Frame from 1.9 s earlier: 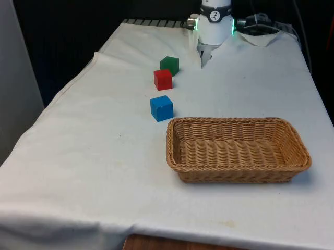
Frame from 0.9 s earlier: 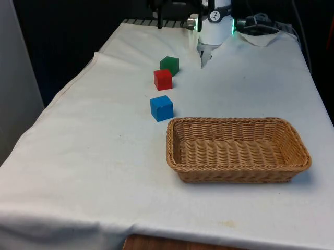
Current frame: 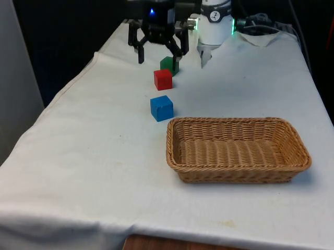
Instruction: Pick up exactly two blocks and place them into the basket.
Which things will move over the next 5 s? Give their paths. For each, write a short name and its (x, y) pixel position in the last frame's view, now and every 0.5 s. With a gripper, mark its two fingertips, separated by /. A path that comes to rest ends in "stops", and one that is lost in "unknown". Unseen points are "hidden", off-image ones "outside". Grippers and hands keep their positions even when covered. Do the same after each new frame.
blue cube: (162, 108) (162, 108) (162, 108) (160, 108) (158, 106) (159, 101) (161, 95) (169, 83) (182, 83) (200, 99) (221, 119)
black robot gripper: (141, 63)/(174, 70) (149, 80)/(181, 88) (150, 94)/(179, 103) (148, 104)/(173, 113) (150, 105)/(170, 114) (151, 100)/(171, 109) (153, 94)/(174, 102) (160, 85)/(183, 91) (170, 86)/(196, 91) (188, 103)/(213, 108) (209, 122)/(234, 127)

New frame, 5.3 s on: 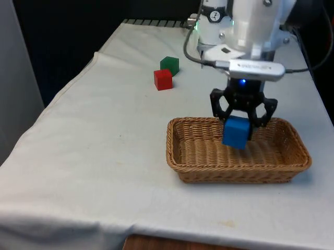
blue cube: (236, 132) (249, 146) (254, 150) stops
black robot gripper: (224, 135)/(249, 140) (235, 147)/(263, 153) (236, 150)/(272, 158) (234, 134)/(276, 143) (232, 111)/(274, 119) (225, 89)/(267, 96) (210, 78)/(250, 84) (196, 68)/(235, 73) (189, 63)/(225, 68) (181, 59)/(216, 62) (172, 55)/(206, 57)

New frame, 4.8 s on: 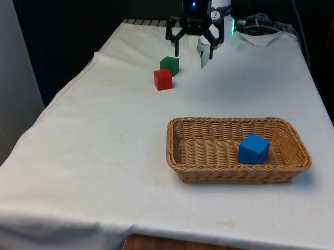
black robot gripper: (176, 56)/(211, 58) (165, 54)/(198, 56) (153, 52)/(186, 53) (147, 55)/(178, 55) (144, 61)/(174, 61) (145, 69)/(174, 68) (149, 73)/(178, 71) (149, 77)/(178, 74) (147, 80)/(176, 79) stops

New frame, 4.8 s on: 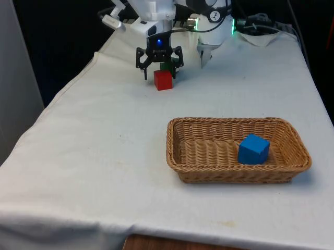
red cube: (163, 80) (163, 80) (163, 80) (163, 80) (164, 80) (163, 78) (164, 74) (166, 70) (169, 67) (168, 71) (174, 74)
black robot gripper: (146, 79)/(174, 78) (147, 80)/(176, 79) (149, 81)/(178, 80) (150, 82)/(178, 80) (154, 85)/(174, 84) (154, 84)/(172, 83) (155, 81)/(174, 79) (157, 78)/(177, 76) (159, 75)/(180, 72) (157, 80)/(180, 78) (163, 82)/(186, 80)

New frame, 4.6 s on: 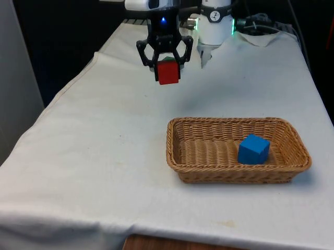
red cube: (168, 72) (175, 74) (183, 76) (194, 79) (205, 88) (213, 109) (216, 127) (215, 139) stops
black robot gripper: (157, 81)/(180, 79) (164, 83)/(187, 81) (171, 85)/(195, 83) (182, 88)/(206, 86) (192, 97)/(217, 96) (200, 118)/(226, 117) (201, 135)/(230, 135) (198, 147)/(231, 147) (194, 148)/(234, 149) (189, 129)/(231, 130) (183, 103)/(225, 103)

